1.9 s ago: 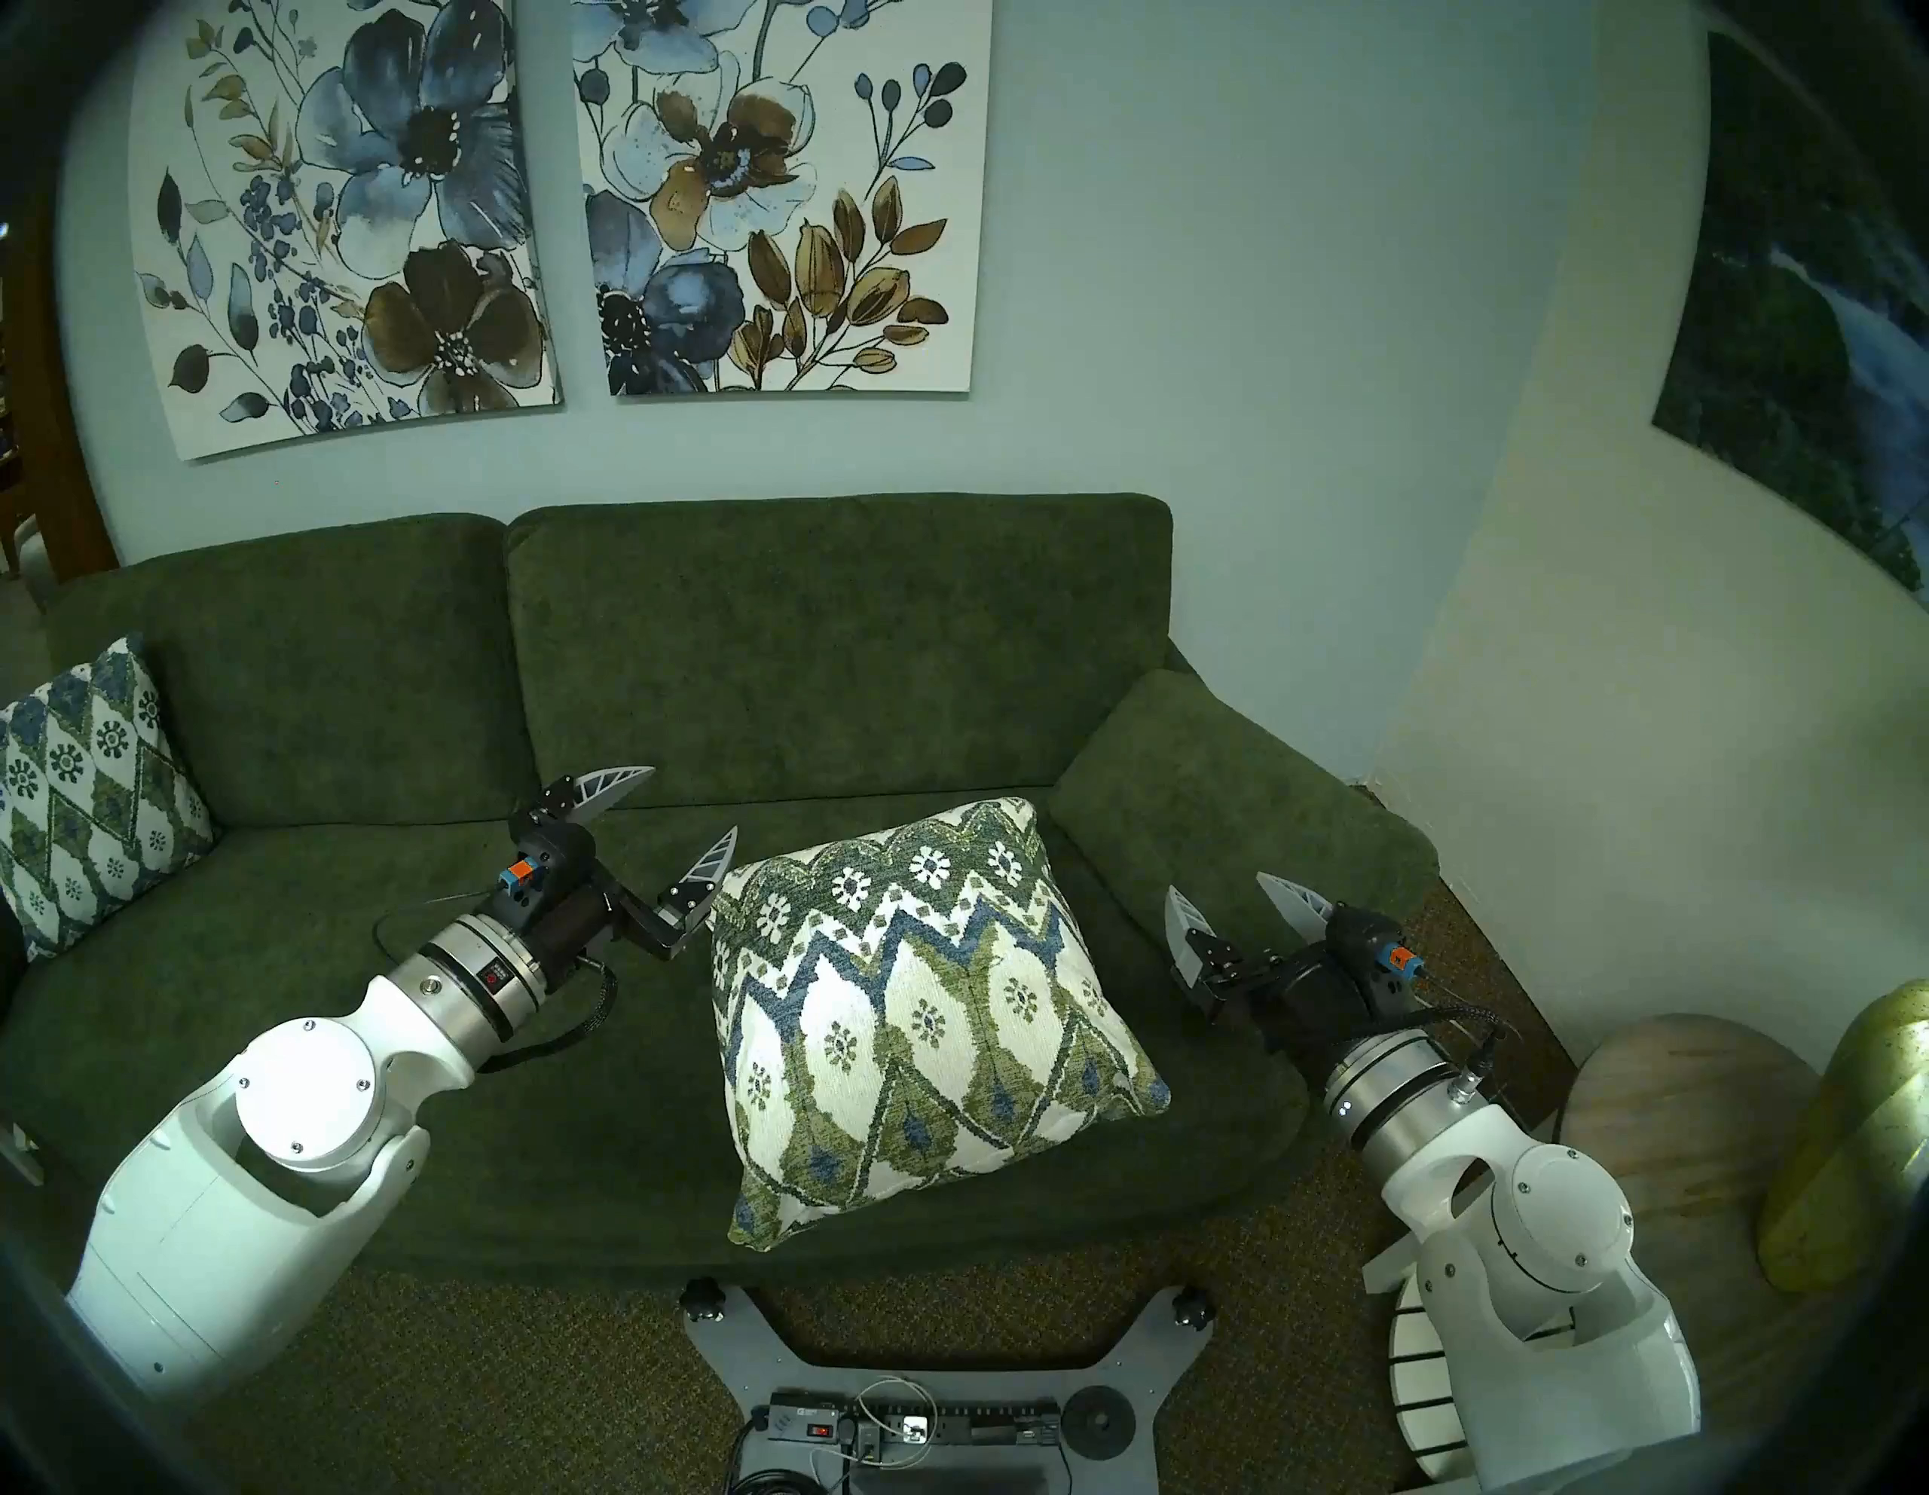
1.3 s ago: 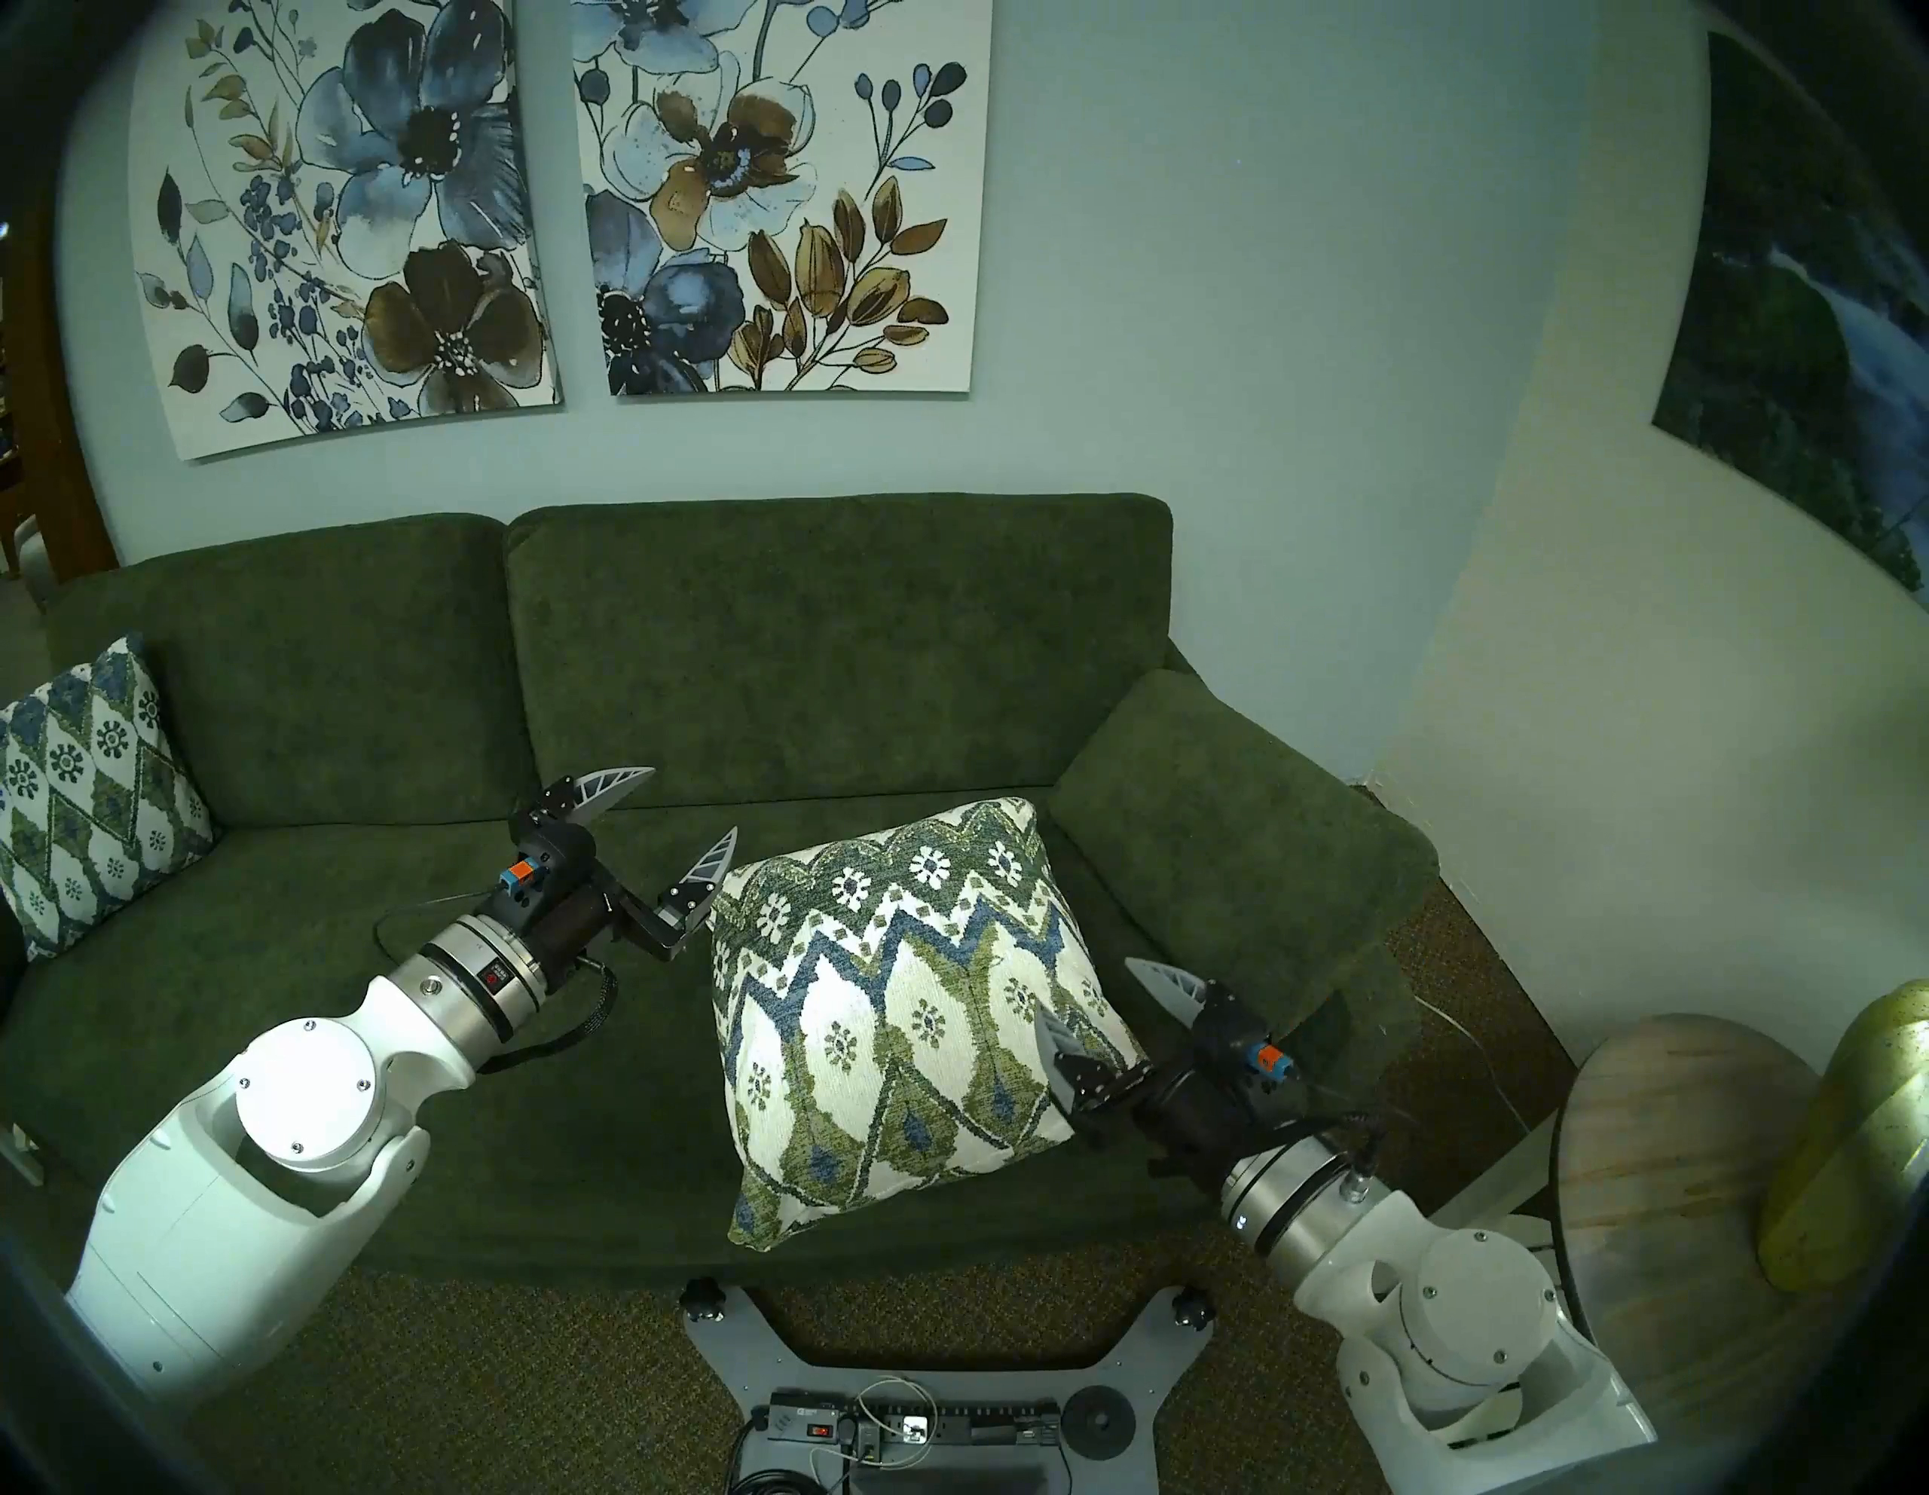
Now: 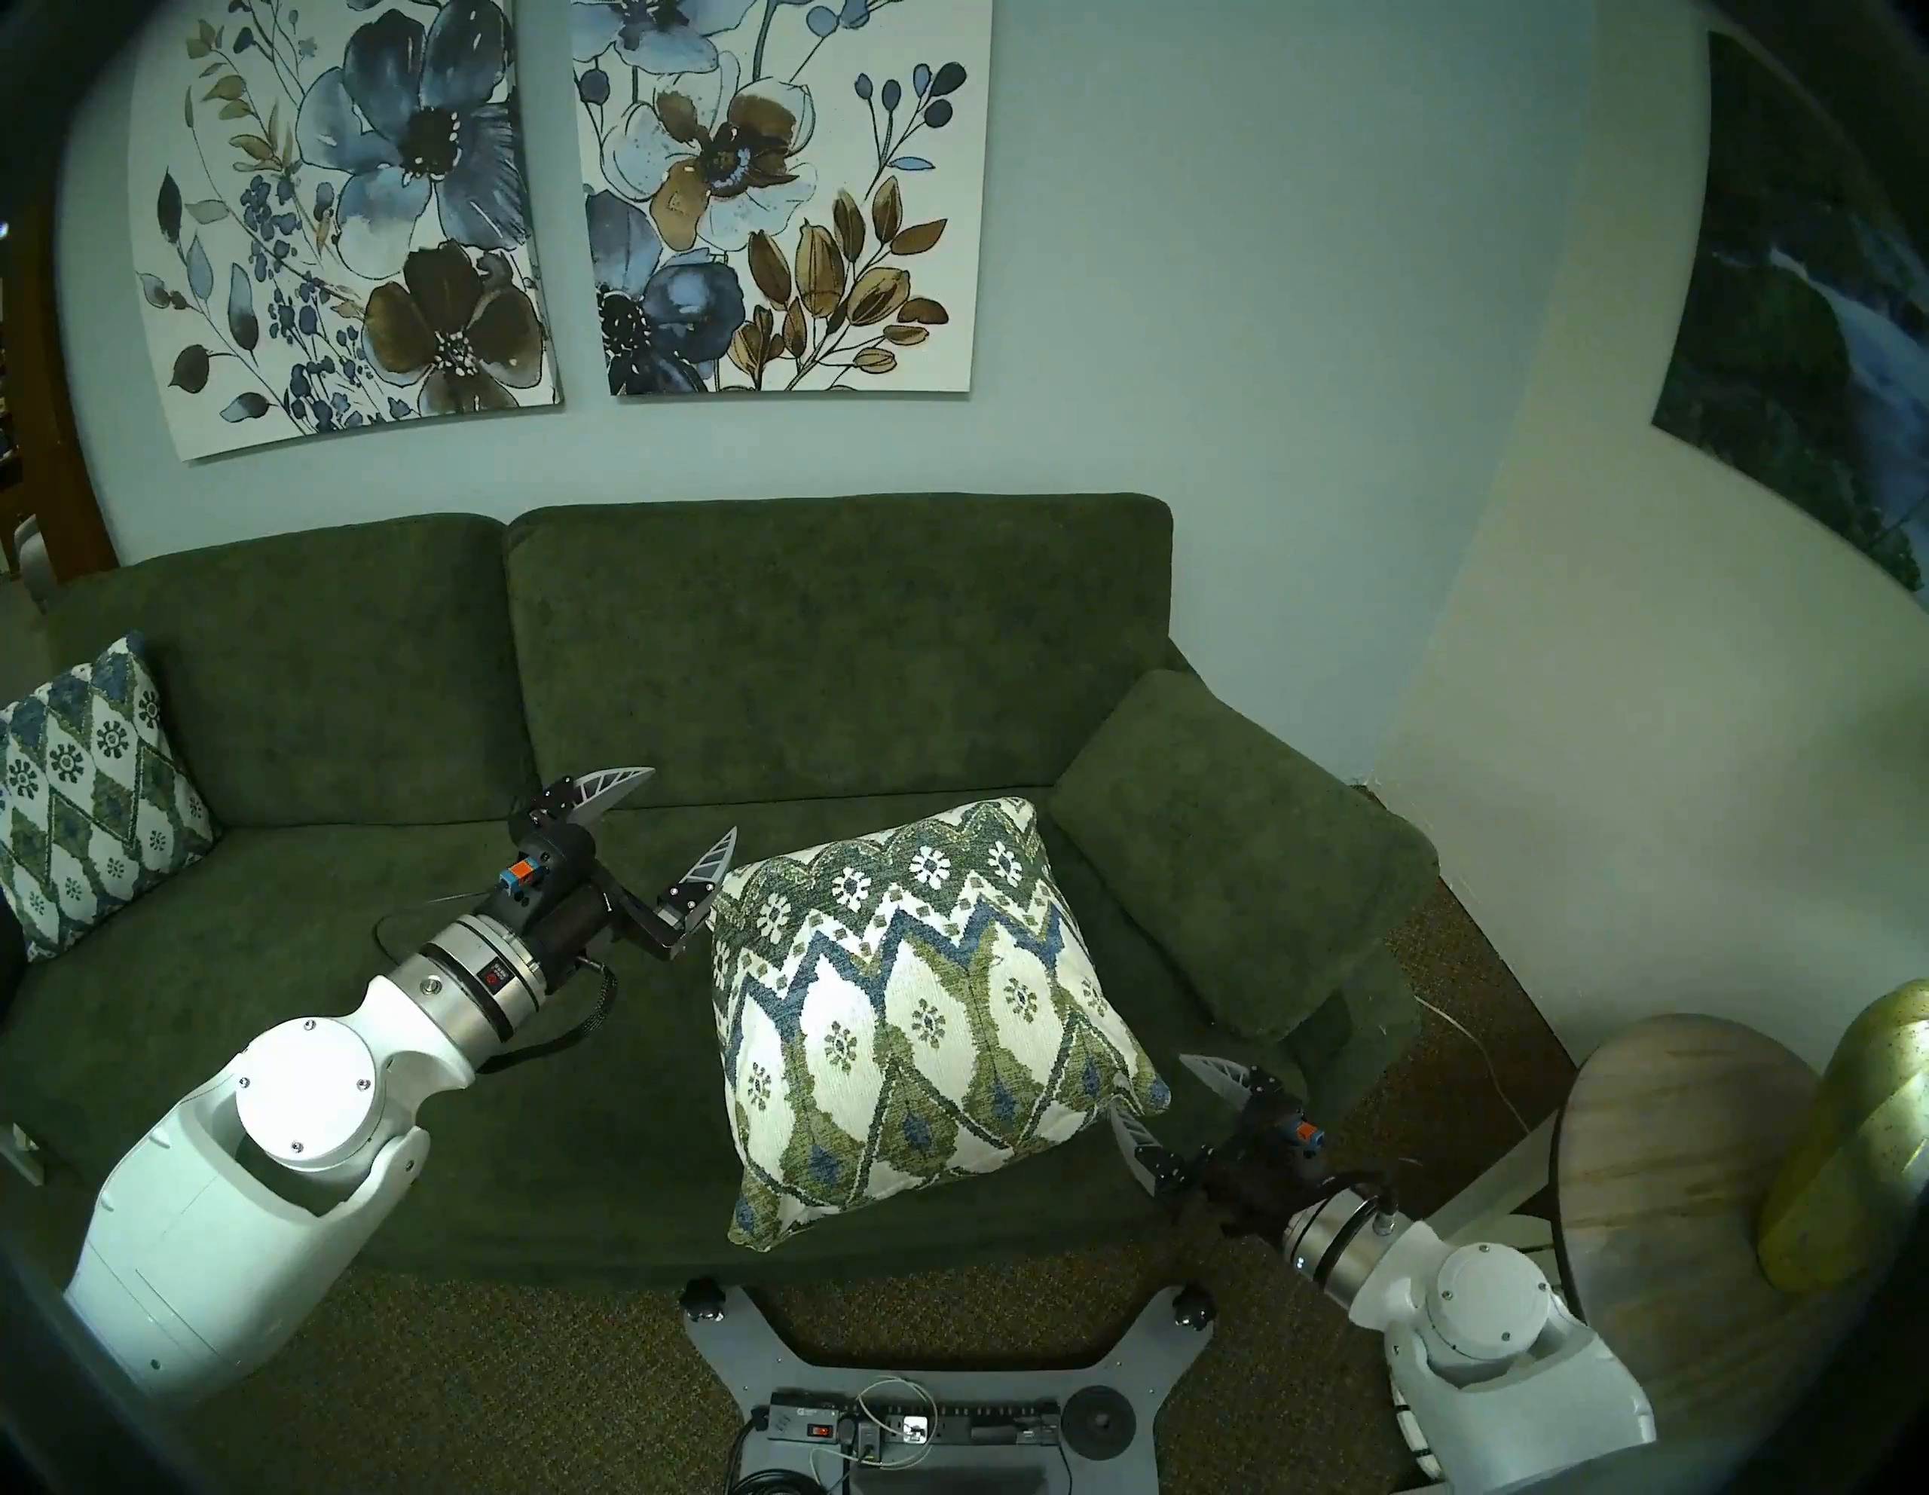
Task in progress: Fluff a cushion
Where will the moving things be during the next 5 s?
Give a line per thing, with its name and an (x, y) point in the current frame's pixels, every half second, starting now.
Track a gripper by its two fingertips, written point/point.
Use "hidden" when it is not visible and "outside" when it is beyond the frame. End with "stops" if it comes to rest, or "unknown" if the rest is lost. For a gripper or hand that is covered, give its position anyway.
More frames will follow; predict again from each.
robot's left gripper: (612, 798)/(693, 858) (612, 798)/(693, 858) (612, 799)/(693, 858) (612, 799)/(693, 858) (611, 799)/(693, 858) (644, 813)/(725, 878) (735, 953)/(810, 1037) (690, 1050)/(768, 1131) (649, 1203)/(732, 1279) (605, 1284)/(693, 1345) (650, 1243)/(732, 1300)
robot's right gripper: (1212, 1093)/(1146, 1140) (1201, 1138)/(1141, 1179) (1196, 1054)/(1137, 1090) (1162, 1104)/(1111, 1139) (1126, 1098)/(1124, 1099) (1118, 1133)/(1116, 1134) stops

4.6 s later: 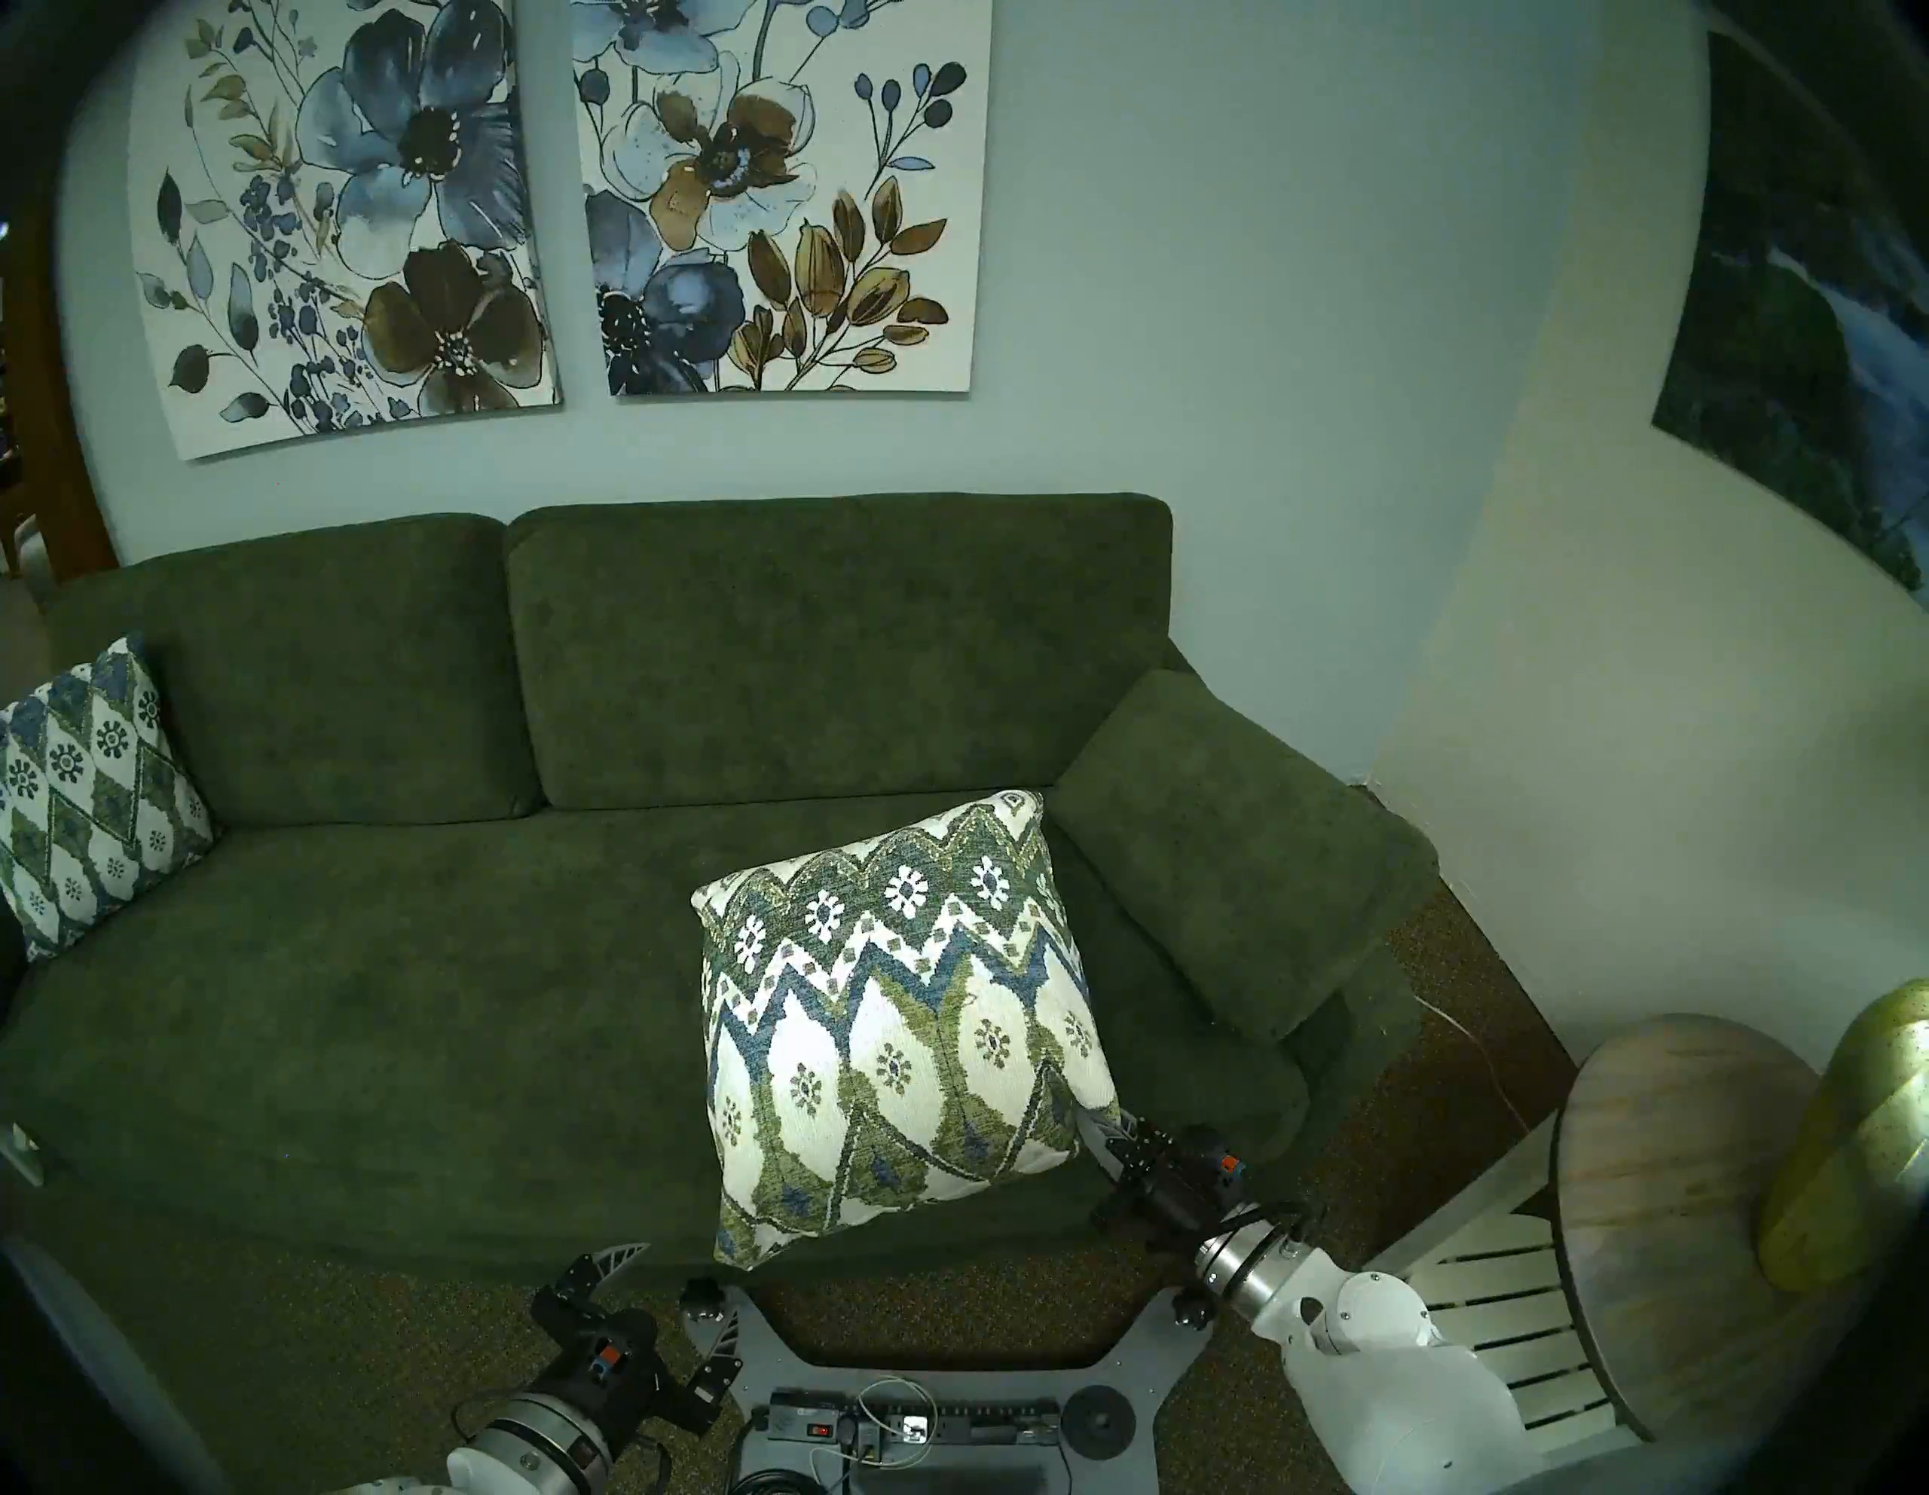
robot's left gripper: (616, 1281)/(703, 1341) (657, 1235)/(737, 1290) (674, 1207)/(750, 1256) (727, 1177)/(799, 1224) (793, 1179)/(795, 1182) (813, 1124)/(816, 1126) (795, 1134)/(845, 1197) (781, 1221)/(835, 1290) (734, 1204)/(792, 1275) (742, 1237)/(803, 1306) (712, 1228)/(770, 1292)

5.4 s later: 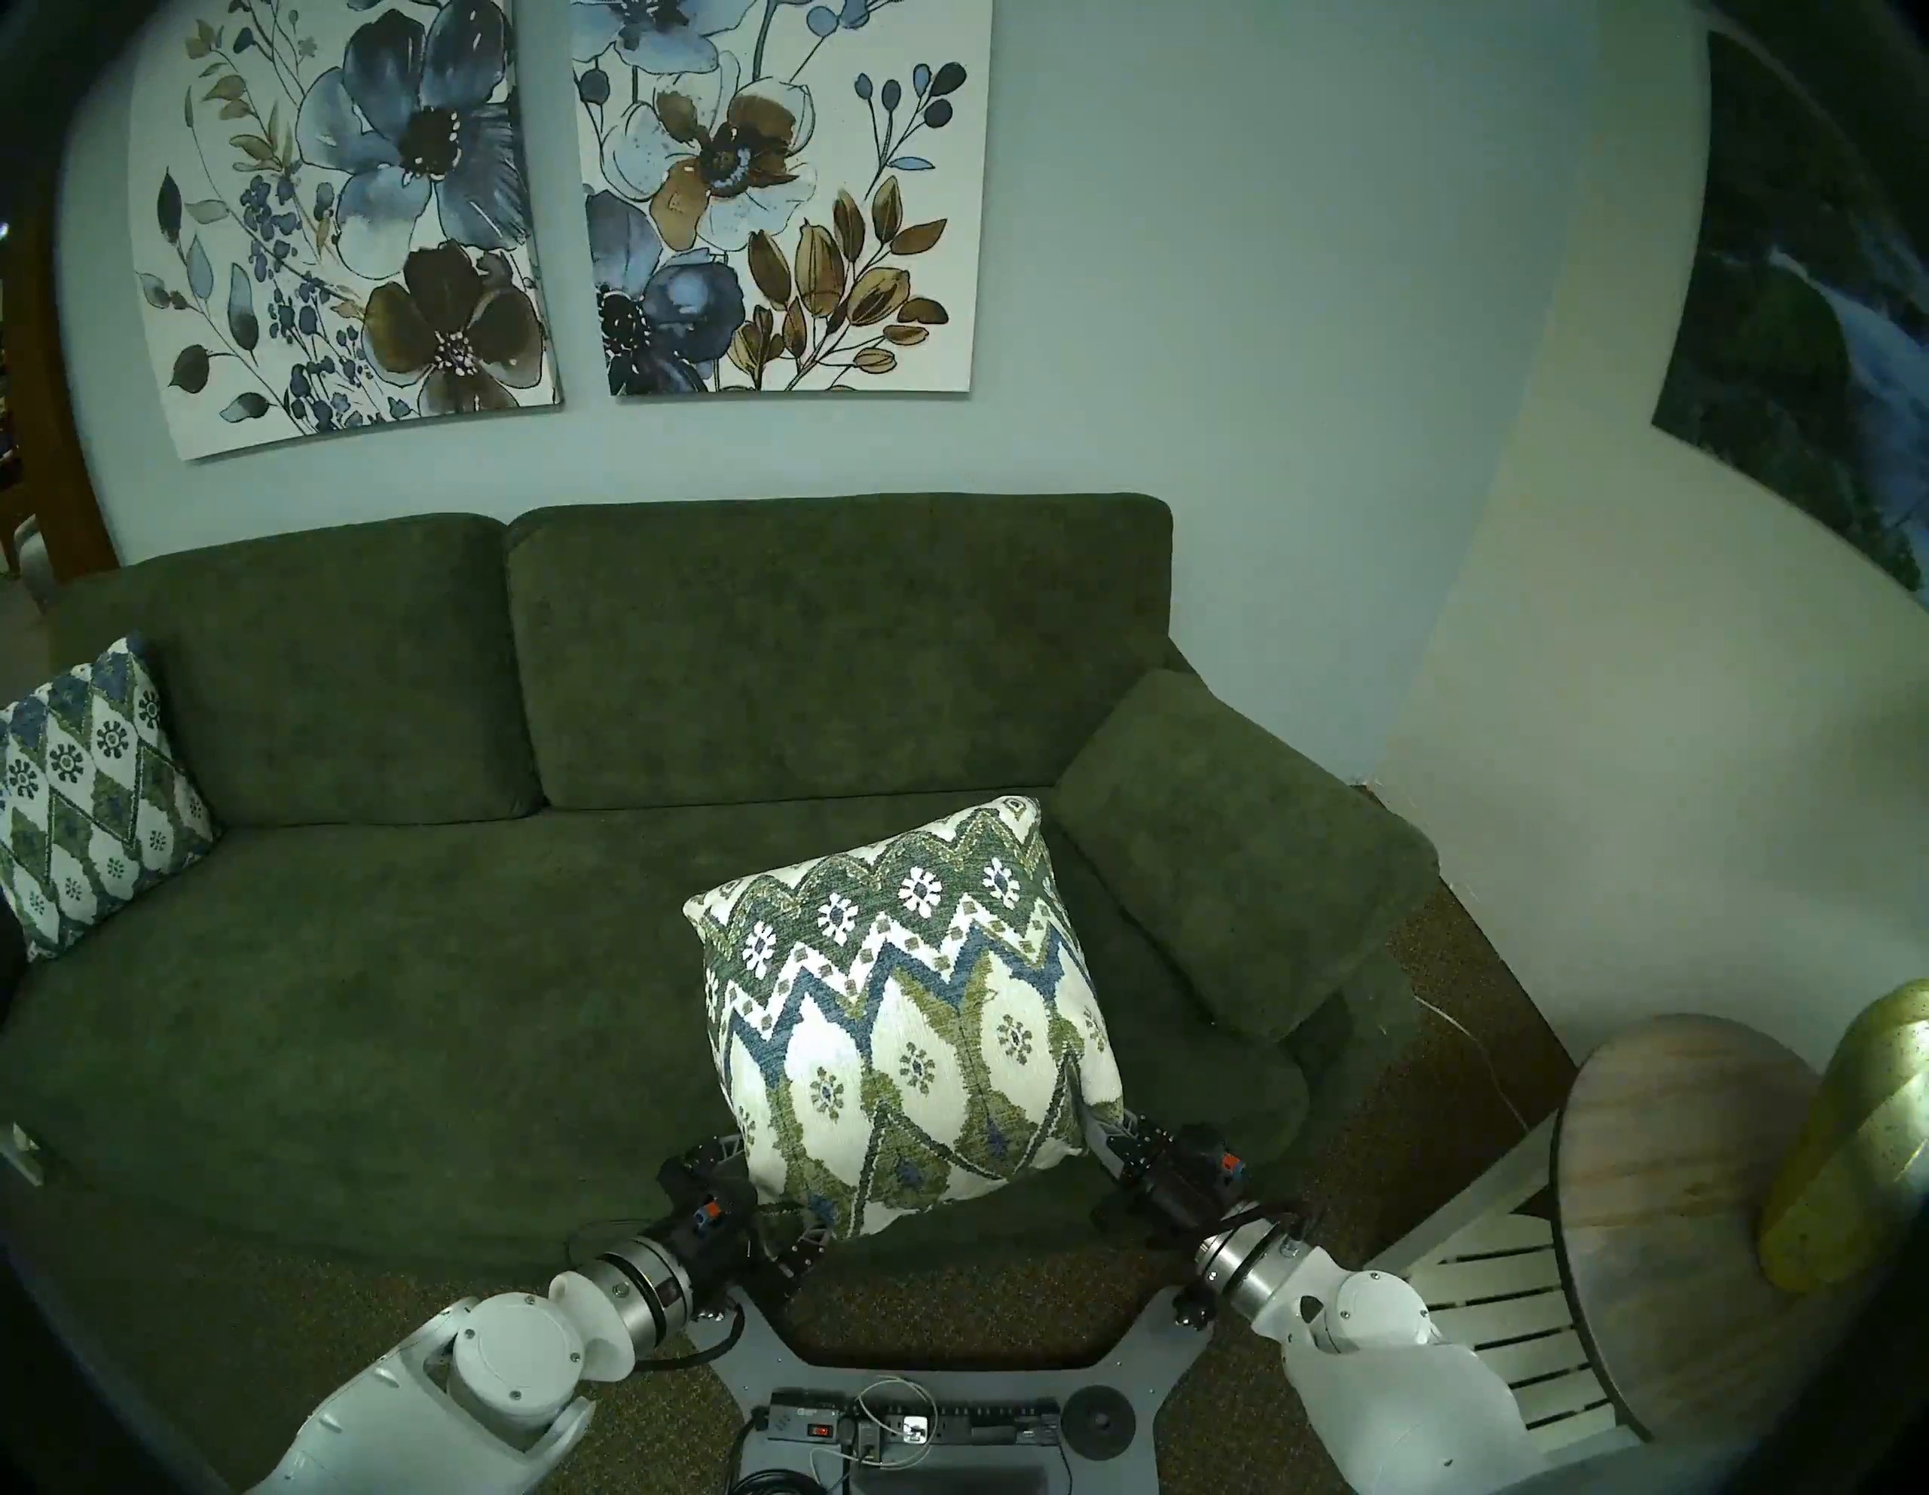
green, blue and white patterned cushion: (904, 1013) (892, 1018) (890, 1014) (895, 1007) (900, 999) (891, 897) (879, 772) (888, 713) (931, 756) (931, 909) (932, 1016)
robot's left gripper: (744, 1159)/(805, 1223) (742, 1204)/(801, 1263) (745, 1182)/(800, 1238) (780, 1203)/(783, 1207) (751, 1163)/(755, 1166) (723, 989)/(726, 992) (692, 793)/(696, 796) (666, 623)/(670, 626) (738, 751)/(741, 754) (783, 972)/(785, 975) (790, 1069)/(792, 1072)
robot's right gripper: (1107, 1132)/(1106, 1133) (1106, 1136)/(1104, 1137) (1104, 1138)/(1102, 1139) (1106, 1136)/(1104, 1137) (1095, 1131)/(1093, 1132) (1081, 1007)/(1079, 1008) (1061, 842)/(1059, 843) (1060, 686)/(1058, 687) (1036, 788)/(1034, 789) (1056, 1104)/(1054, 1105) (1029, 1232)/(1027, 1233)

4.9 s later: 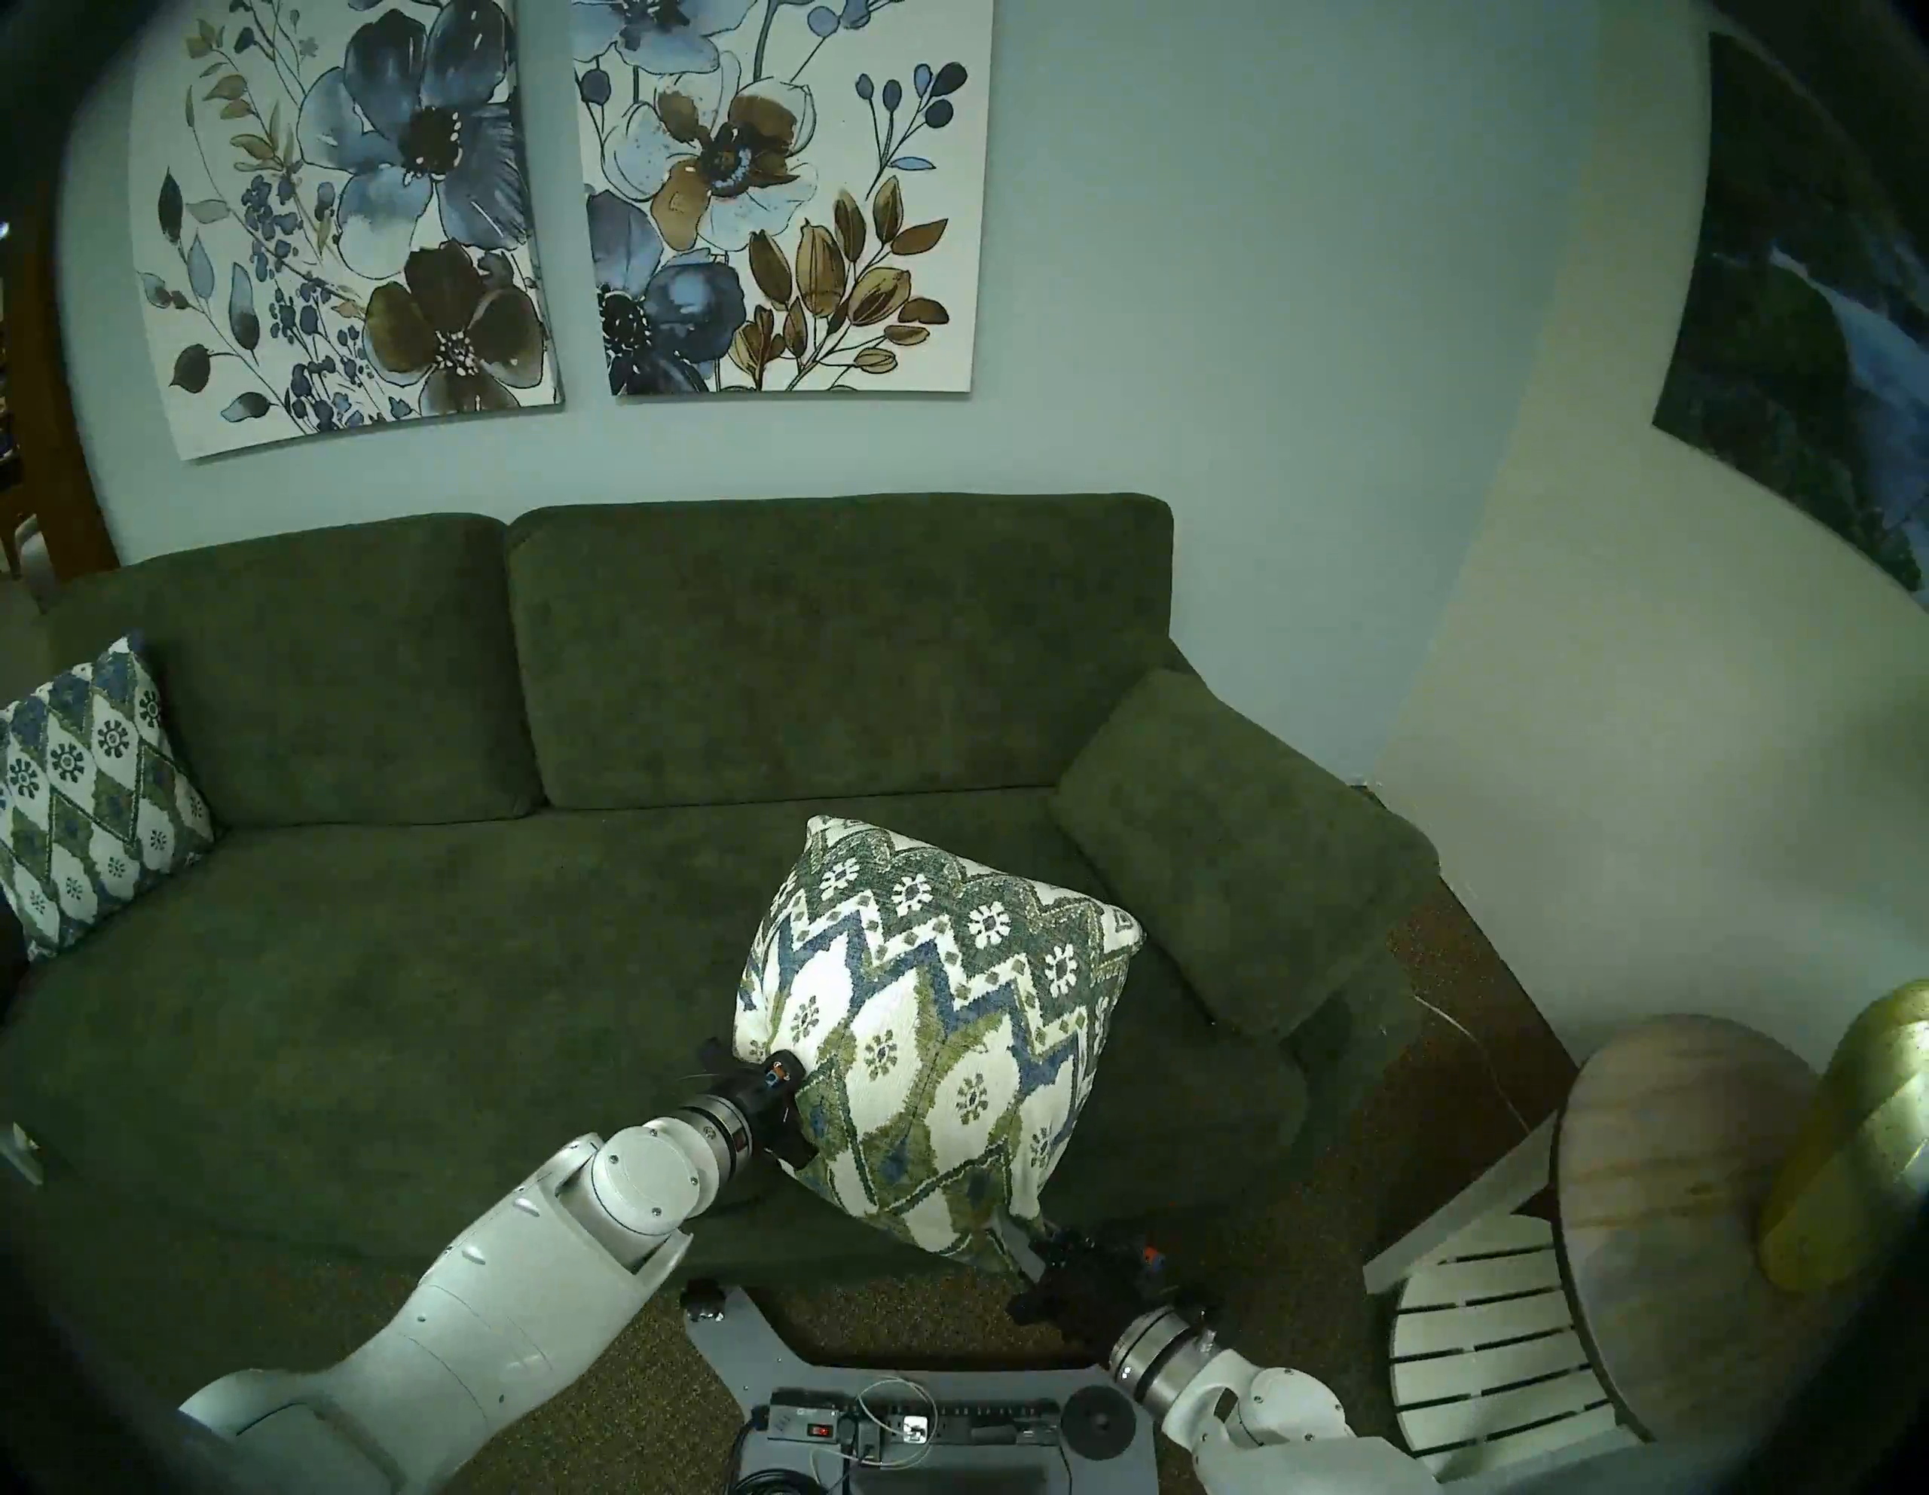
green, blue and white patterned cushion: (931, 1031) (934, 955) (934, 805) (976, 654) (987, 805) (995, 929) (995, 946) (982, 871) (958, 774) (950, 694) (934, 639)
robot's left gripper: (788, 1077)/(791, 1079) (791, 939)/(793, 941) (774, 733)/(777, 735) (766, 604)/(769, 606) (792, 825)/(794, 827) (795, 1069)/(797, 1071) (802, 1087)/(804, 1089) (798, 928)/(800, 930) (773, 756)/(775, 758) (754, 640)/(757, 643) (733, 568)/(736, 570)
robot's right gripper: (1033, 1245)/(1031, 1245) (1023, 1065)/(1022, 1066) (1068, 865)/(1066, 866) (1167, 700)/(1164, 701) (1161, 849)/(1159, 850) (1169, 1126)/(1168, 1126) (1165, 1178)/(1163, 1178) (1142, 990)/(1140, 991) (1124, 823)/(1123, 824) (1121, 671)/(1119, 672) (1074, 547)/(1072, 549)

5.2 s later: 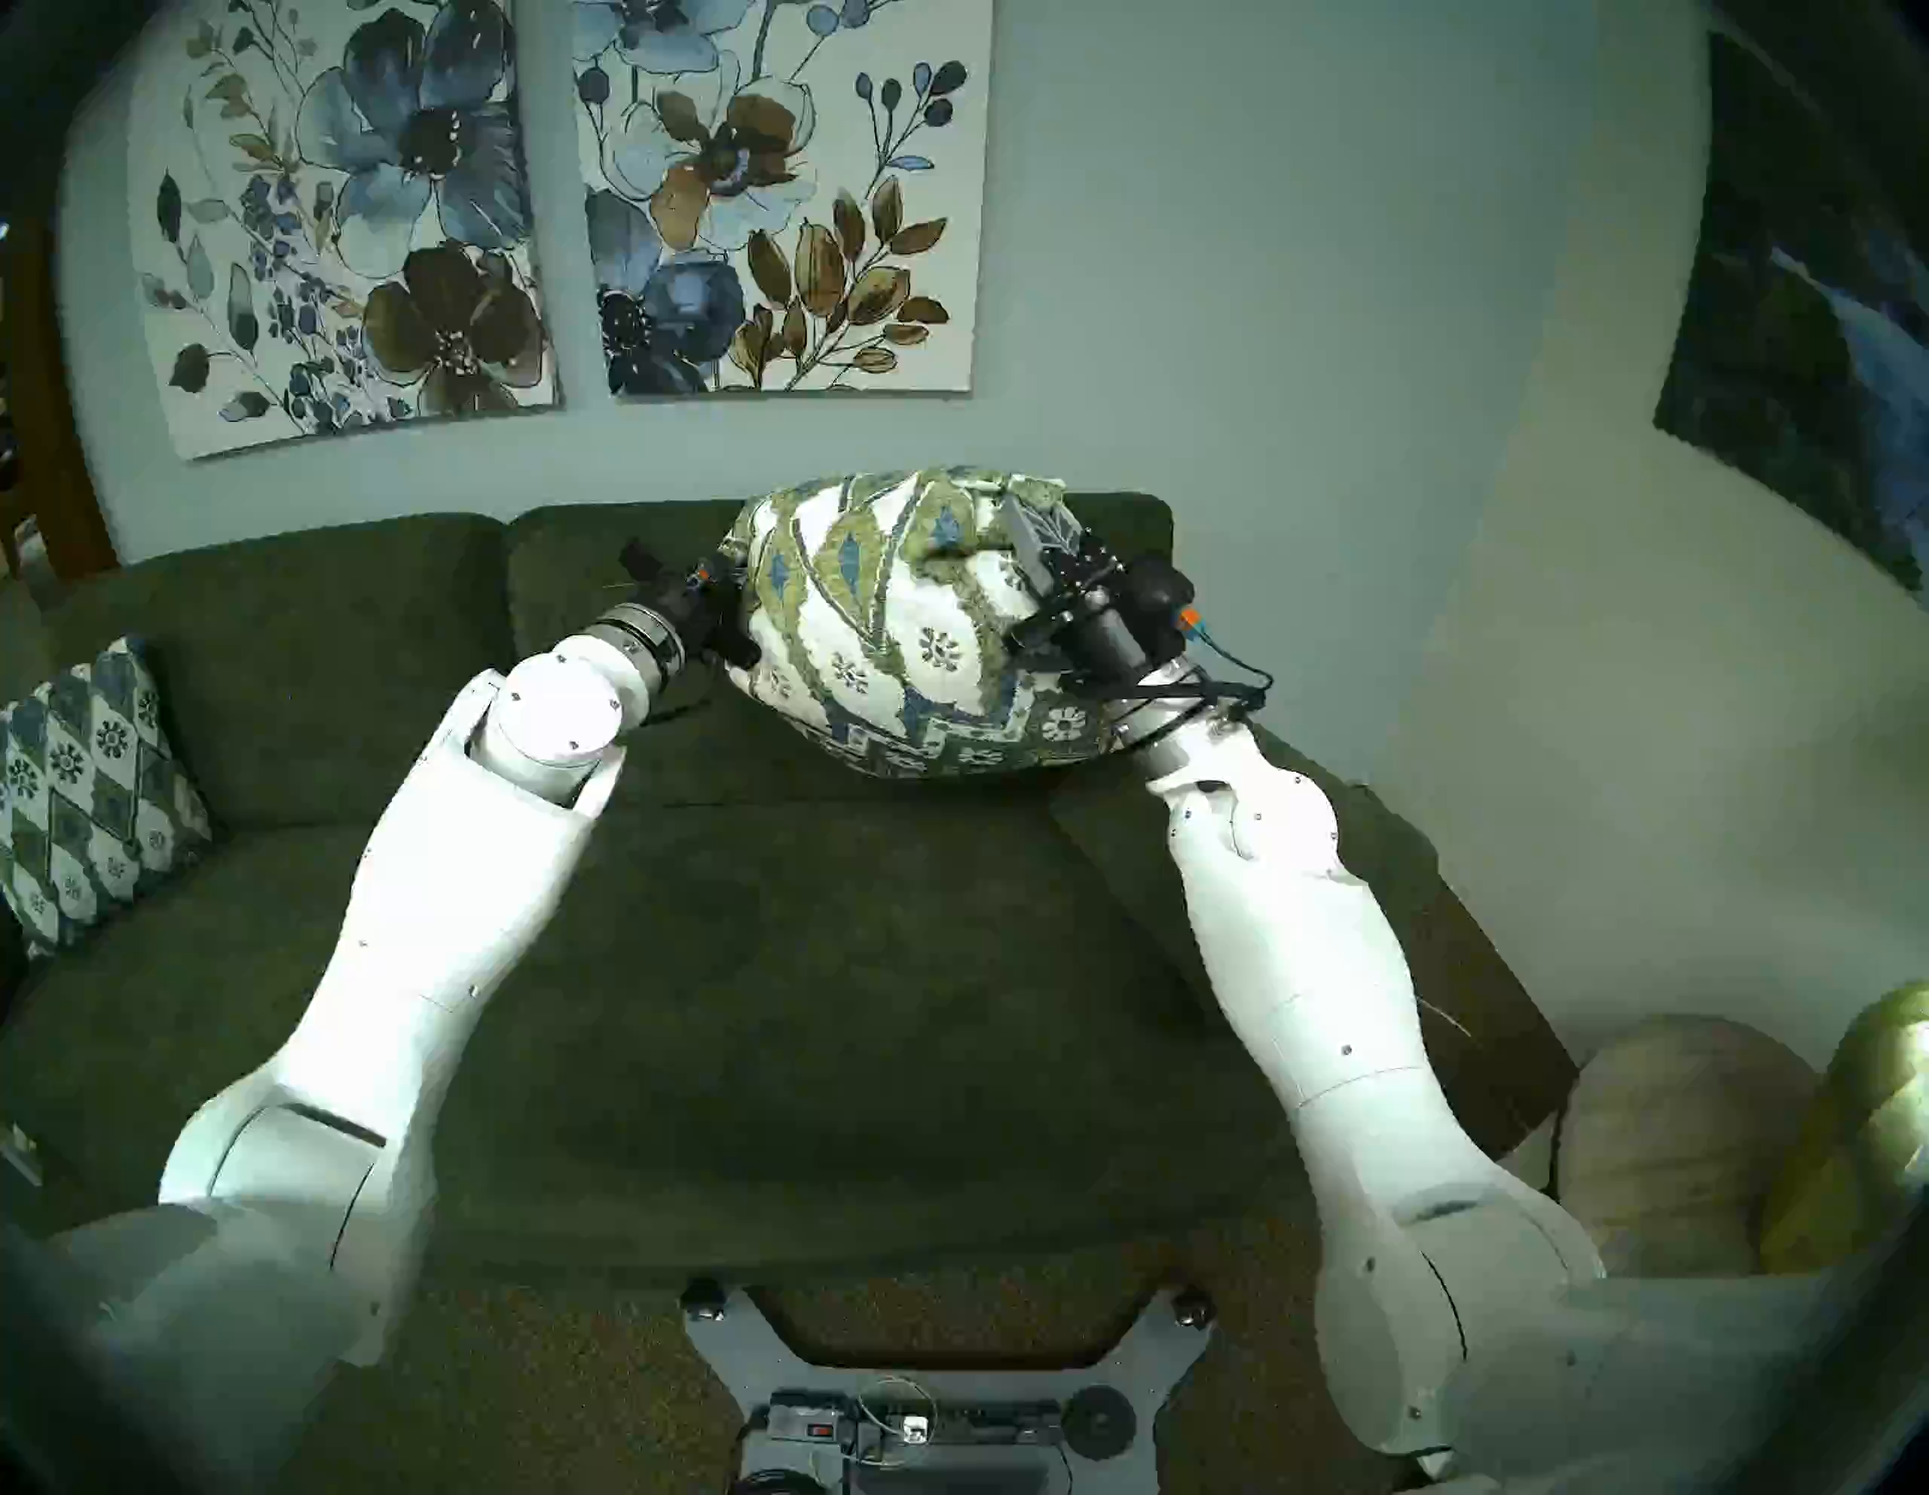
green, blue and white patterned cushion: (922, 621) (903, 716) (899, 801) (901, 855) (902, 923) (907, 941) (907, 950) (907, 943) (910, 911) stops
robot's left gripper: (721, 565)/(724, 568) (716, 636)/(718, 638) (740, 748)/(742, 750) (773, 840)/(775, 842) (761, 954)/(763, 956) (760, 974)/(762, 976) (773, 984)/(775, 986) (774, 989)/(775, 992) (791, 986)/(793, 989) stops
robot's right gripper: (1044, 531)/(1042, 533) (999, 608)/(998, 608) (1002, 760)/(1001, 760) (999, 874)/(997, 874) (985, 1013)/(983, 1014) (996, 1059)/(994, 1059) (1030, 1091)/(1028, 1091) (1114, 1036)/(1057, 1069) (1143, 898)/(1084, 940) (1100, 972)/(1042, 1017) (1100, 1075)/(1045, 1125)

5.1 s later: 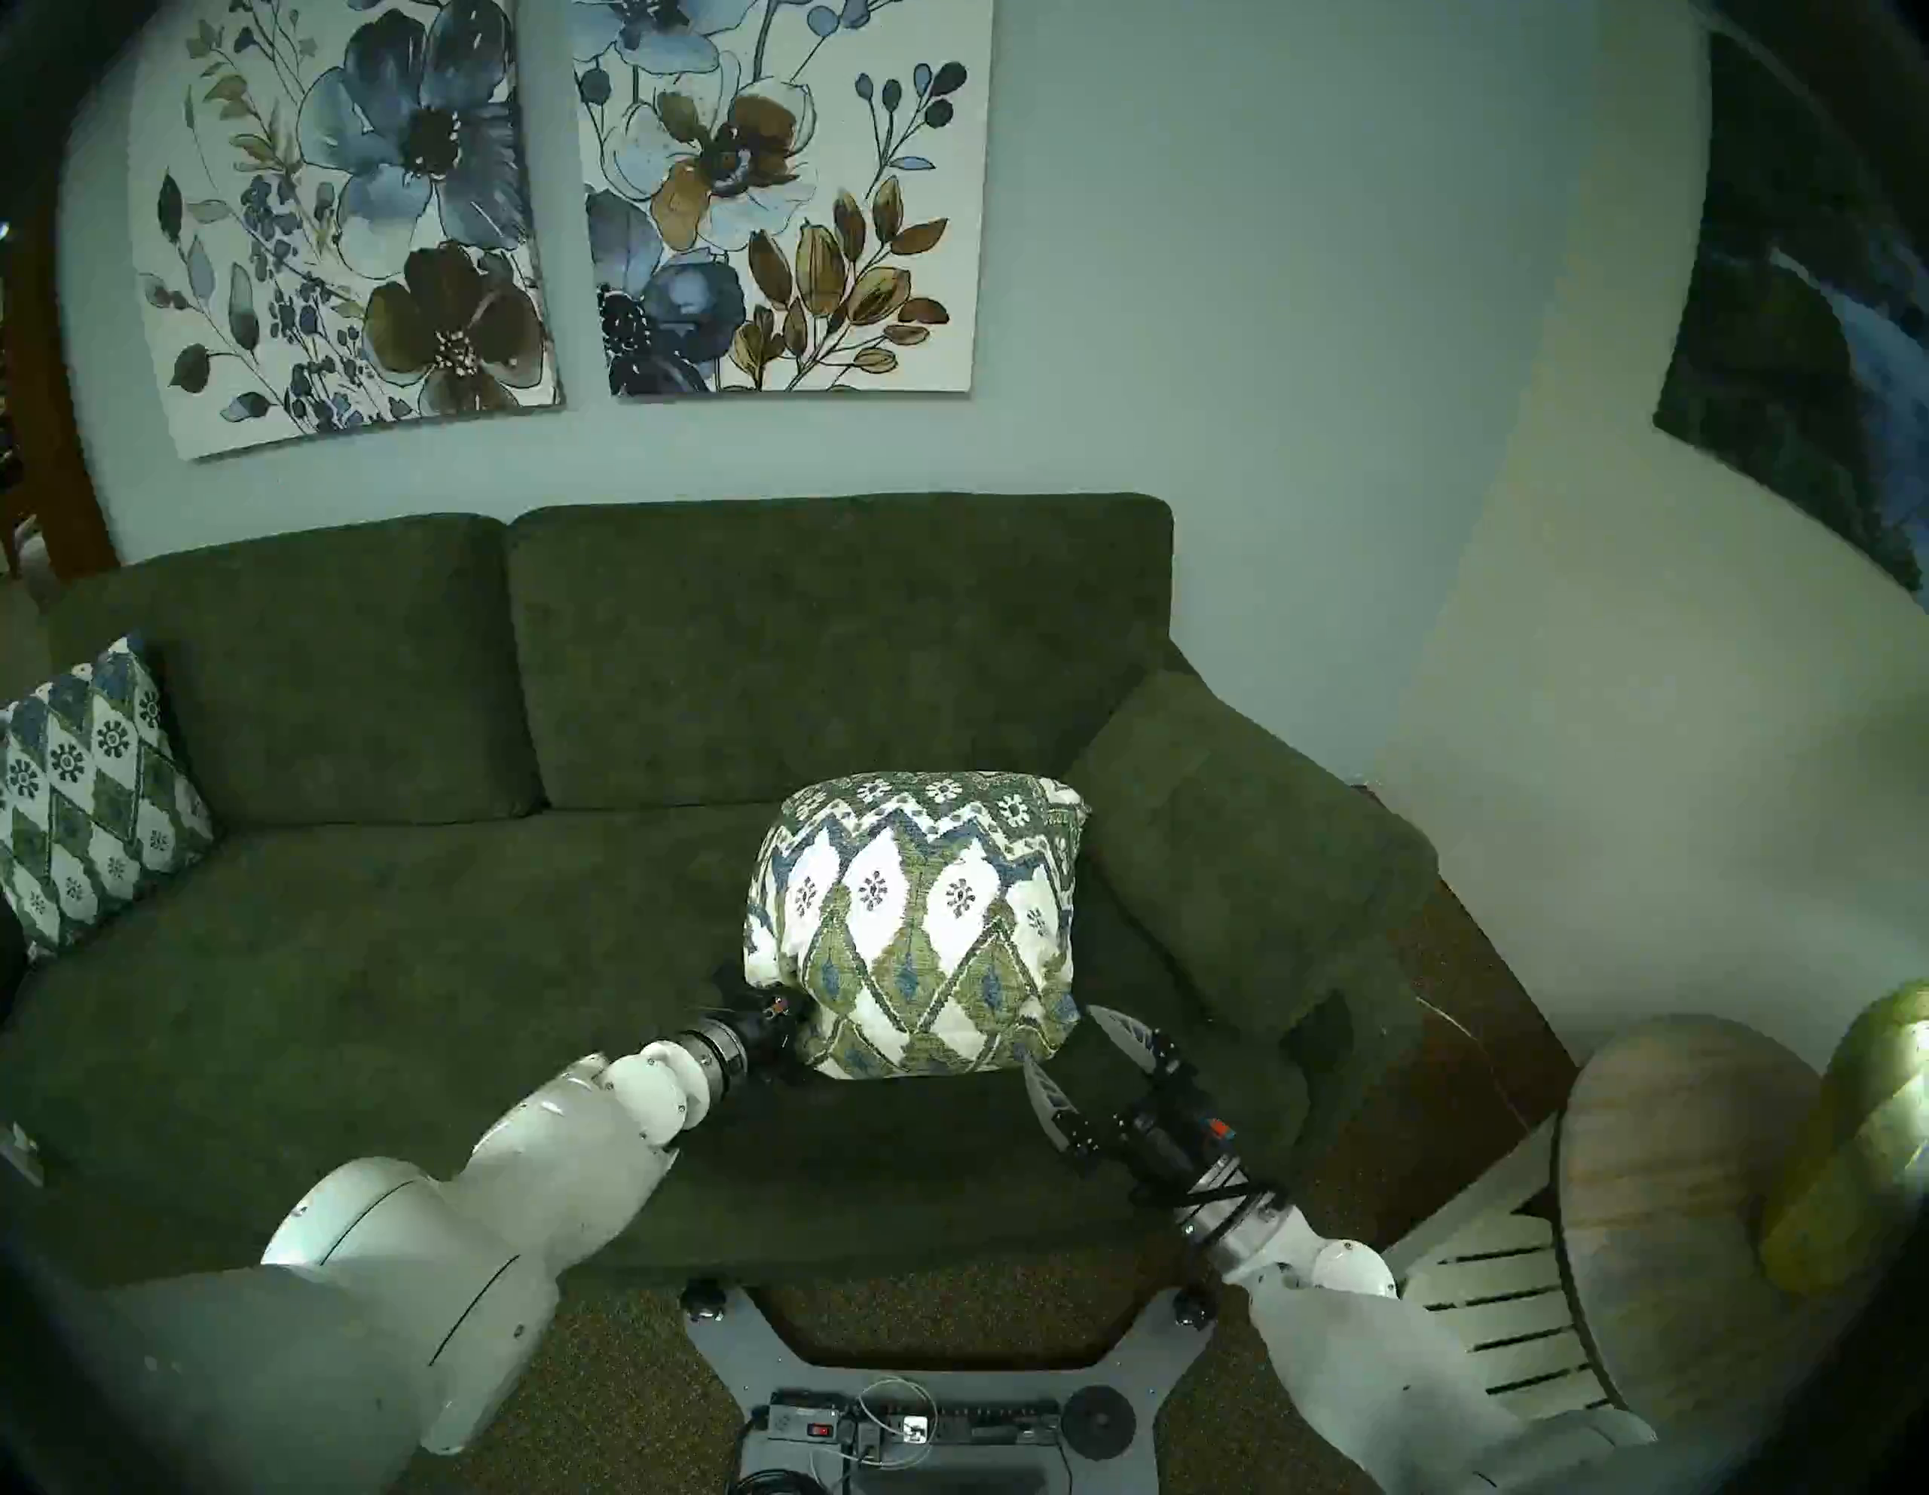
robot's left gripper: (797, 999)/(798, 1001) (799, 999)/(800, 1001) (814, 1000)/(816, 1002) (780, 1032)/(781, 1034) (724, 1053)/(756, 1102) (725, 1036)/(760, 1096) (735, 1011)/(770, 1076) (646, 1009)/(679, 1076) (656, 932)/(693, 1003) (671, 892)/(703, 966) (671, 990)/(698, 1067)
robot's right gripper: (1114, 1051)/(1057, 1099) (1152, 891)/(1085, 936) (1010, 814)/(944, 856) (987, 926)/(928, 944) (972, 986)/(911, 1000) (973, 988)/(912, 1002) (982, 985)/(920, 998) (972, 983)/(908, 999) (971, 975)/(907, 990) (979, 967)/(914, 980) (961, 971)/(895, 986)

